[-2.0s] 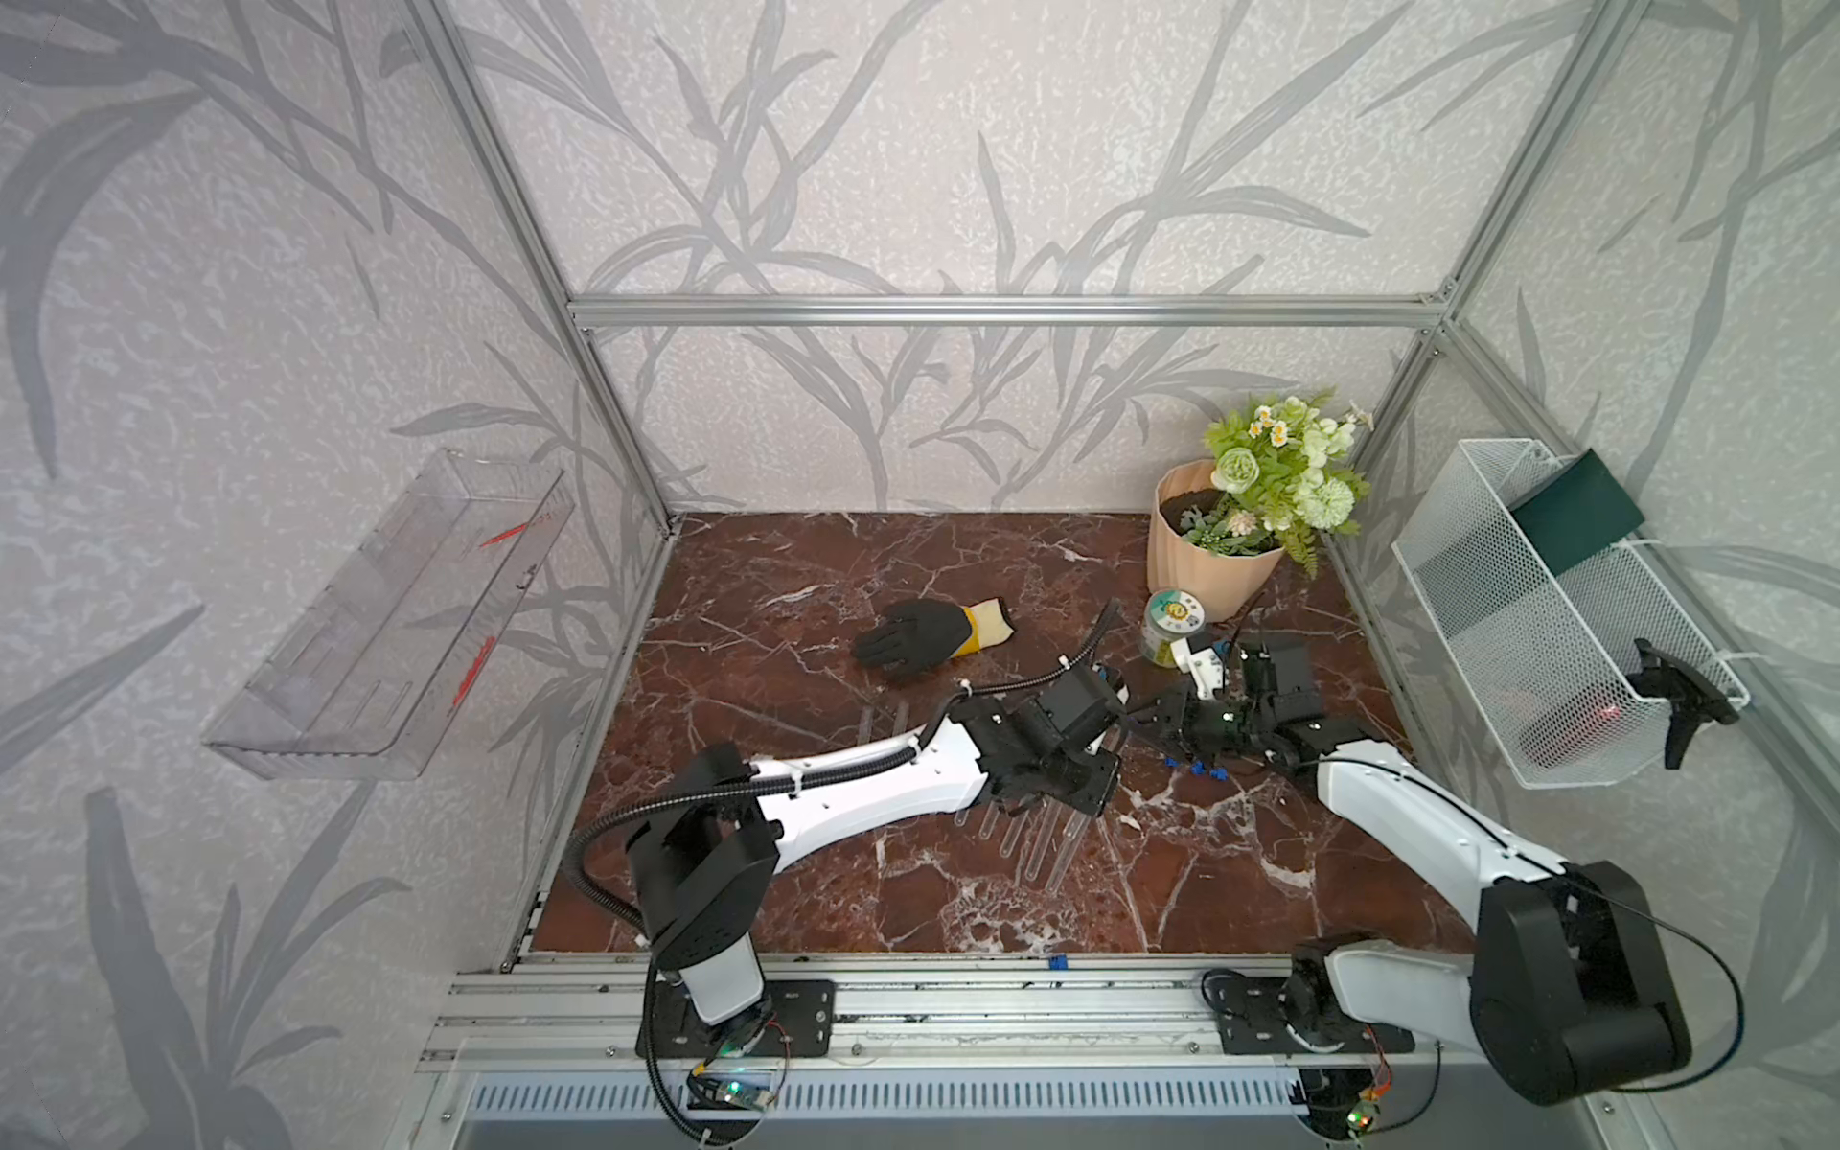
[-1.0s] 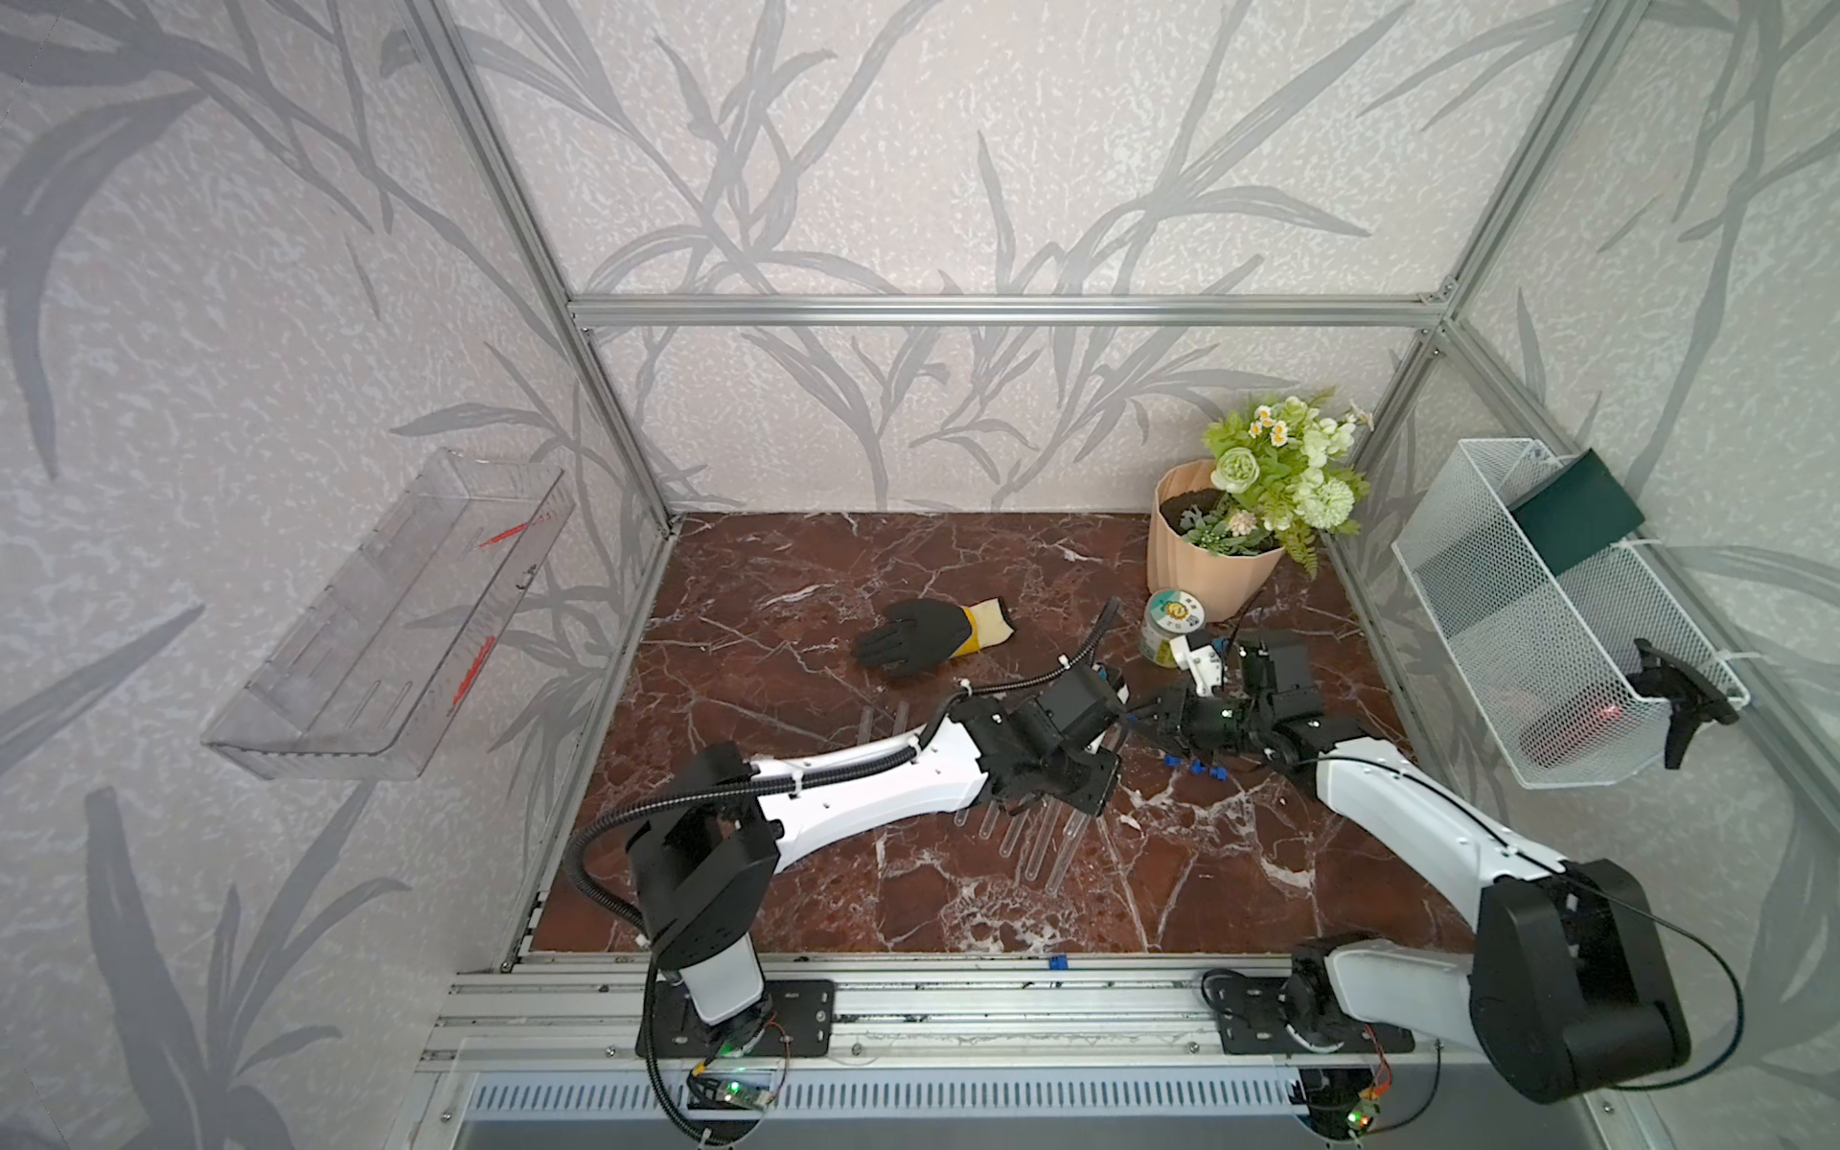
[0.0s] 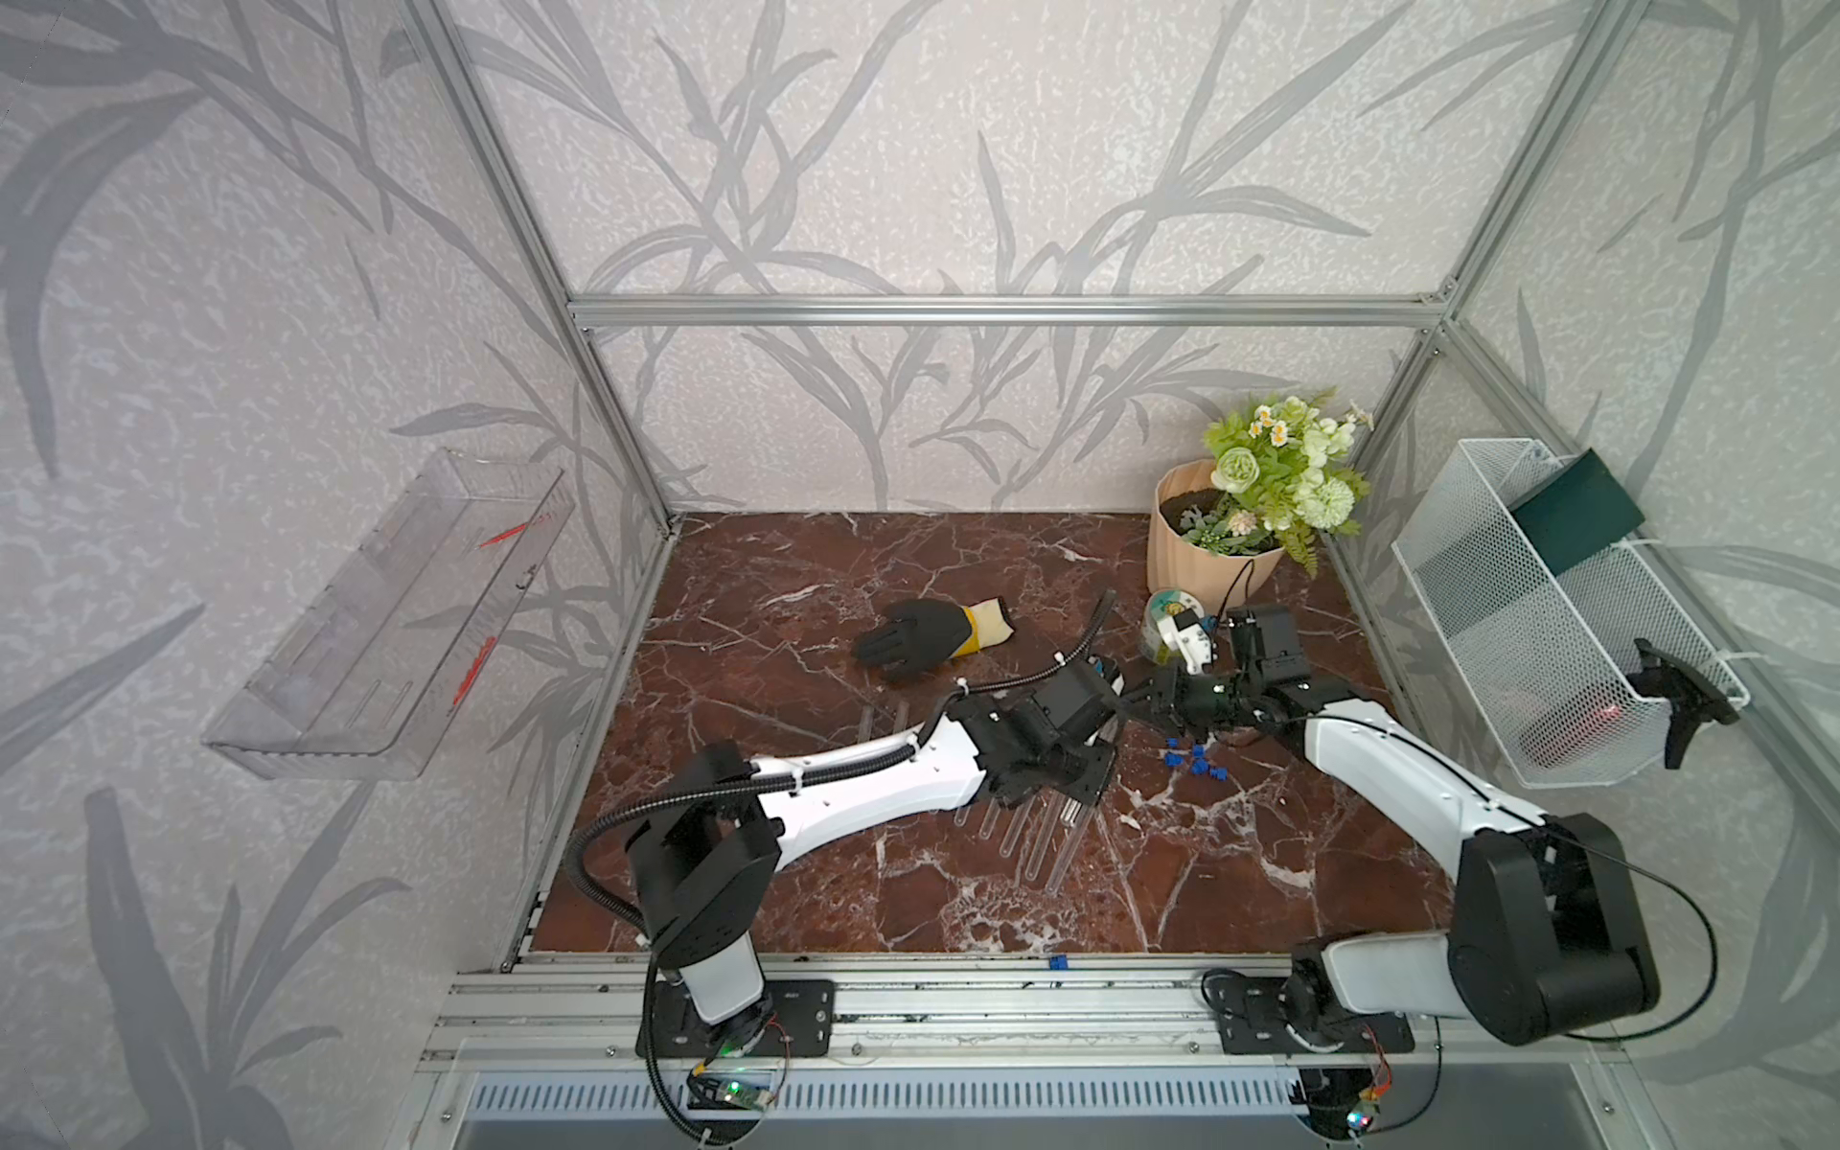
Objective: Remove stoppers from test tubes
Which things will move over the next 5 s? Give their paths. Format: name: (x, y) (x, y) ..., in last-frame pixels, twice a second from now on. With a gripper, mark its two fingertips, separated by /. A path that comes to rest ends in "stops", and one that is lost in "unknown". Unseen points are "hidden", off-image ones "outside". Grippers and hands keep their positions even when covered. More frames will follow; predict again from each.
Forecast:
clear test tube: (1098, 722) (1098, 722) (1093, 713) (1090, 713) (1087, 711) (1064, 772) (1058, 788) (1054, 797) (1045, 819) stops
clear test tube: (1070, 842) (1070, 842) (1070, 842) (1070, 842) (1070, 842) (1070, 842) (1070, 842) (1070, 842) (1070, 842) (1095, 832) (1139, 816)
small blue stopper: (1121, 687) (1118, 684) (1113, 676) (1110, 676) (1107, 673) (1151, 710) (1161, 719) (1161, 719) (1161, 719) hidden hidden
left gripper: (1104, 699)/(1115, 704) (1104, 696)/(1115, 701) (1098, 687)/(1110, 693) (1095, 687)/(1107, 693) (1093, 685)/(1104, 690) (1076, 739)/(1088, 747) (1072, 752)/(1085, 762) (1069, 750)/(1084, 763) (1059, 748)/(1078, 764) (1082, 759)/(1099, 775) (1128, 778)/(1138, 792)
right gripper: (1124, 690)/(1124, 704) (1121, 687)/(1121, 701) (1115, 681)/(1115, 696) (1115, 681)/(1115, 696) (1113, 679)/(1113, 693) (1133, 655)/(1133, 670) (1153, 676)/(1155, 690) (1190, 727)/(1193, 742) (1202, 770)/(1208, 785) (1211, 786)/(1216, 801) (1217, 784)/(1221, 798)

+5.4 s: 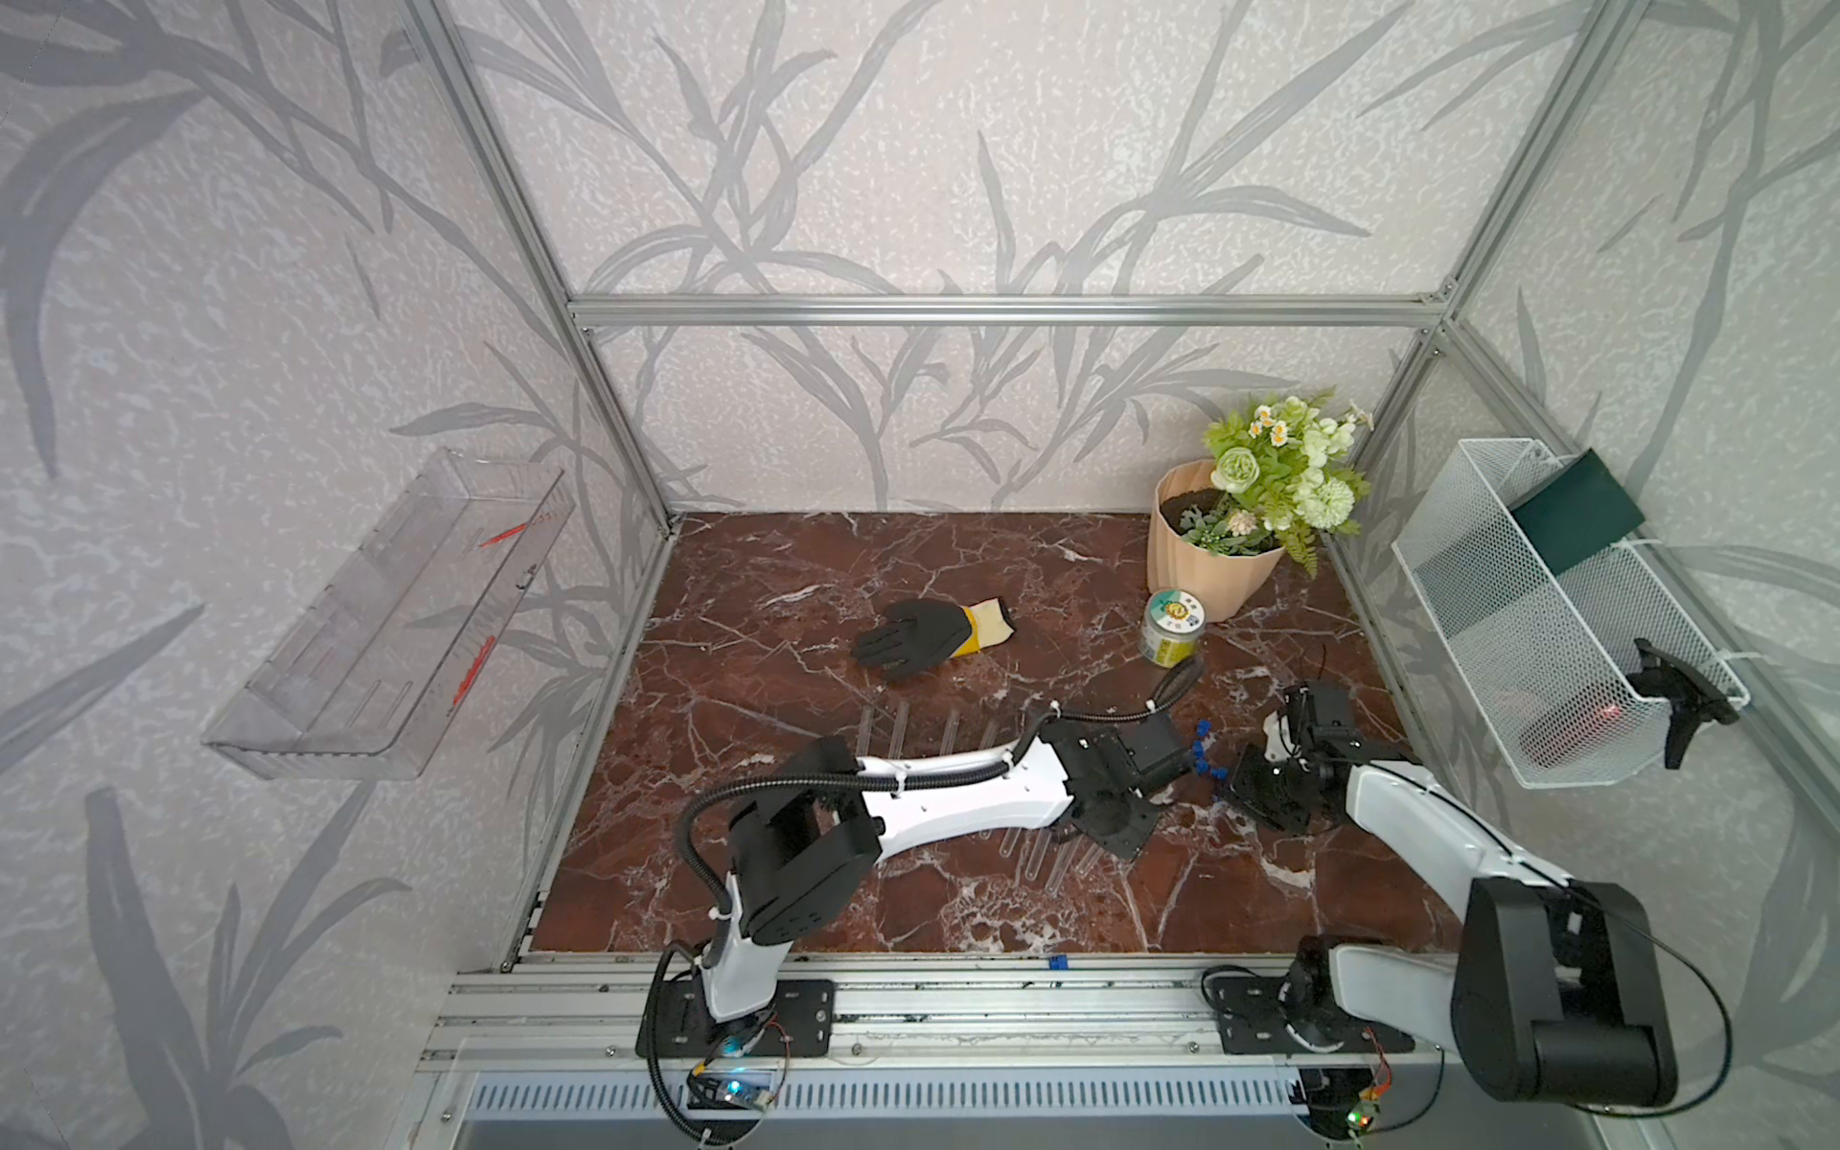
clear test tube: (1173, 802) (1181, 809) (1187, 814) (1169, 823) (1095, 860) stops
left gripper: (1164, 793)/(1170, 805) (1179, 798)/(1184, 810) (1190, 802)/(1196, 814) (1176, 802)/(1177, 821) (1070, 792)/(1060, 836) (811, 742)/(853, 760) (704, 704)/(779, 706) (717, 688)/(791, 686) stops
right gripper: (1222, 782)/(1225, 796) (1230, 771)/(1231, 788) (1236, 760)/(1237, 780) (1236, 746)/(1238, 768) (1229, 718)/(1234, 740) (1193, 712)/(1240, 719) (1182, 684)/(1251, 686) stops

